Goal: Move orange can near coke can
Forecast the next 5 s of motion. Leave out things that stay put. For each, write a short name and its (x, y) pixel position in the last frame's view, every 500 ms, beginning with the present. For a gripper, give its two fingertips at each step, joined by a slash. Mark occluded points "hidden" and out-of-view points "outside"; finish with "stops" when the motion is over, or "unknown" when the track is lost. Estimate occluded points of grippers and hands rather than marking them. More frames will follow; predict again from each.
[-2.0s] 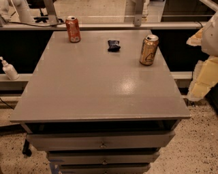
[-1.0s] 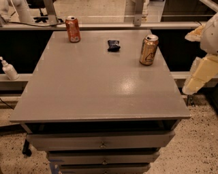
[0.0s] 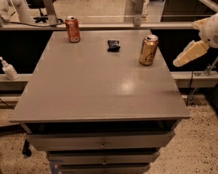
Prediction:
orange can: (149, 50) (149, 50) (149, 50) (147, 50) (142, 49) (136, 47) (128, 43) (126, 42) (119, 40) (106, 34) (98, 30)
robot gripper: (175, 64)/(193, 24) (161, 61)/(182, 31) (149, 61)/(165, 38) (140, 60)/(149, 42) (135, 57)/(141, 44) (129, 53)/(132, 44) (121, 50)/(125, 41) (118, 49)/(122, 40) (111, 46)/(115, 37) (99, 40)/(103, 32) (92, 36)/(96, 29)

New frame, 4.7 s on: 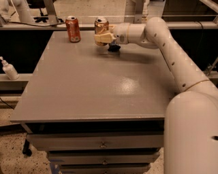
orange can: (102, 32) (97, 30) (92, 28) (89, 31) (85, 31) stops
robot gripper: (95, 38)/(99, 30) (91, 36)/(94, 28) (86, 34)/(90, 26) (83, 37)/(87, 29) (78, 37)/(83, 29) (78, 37)/(83, 29) (79, 36)/(83, 29) (78, 37)/(84, 29) (75, 40)/(87, 26) (76, 43)/(91, 25) (80, 43)/(96, 24)

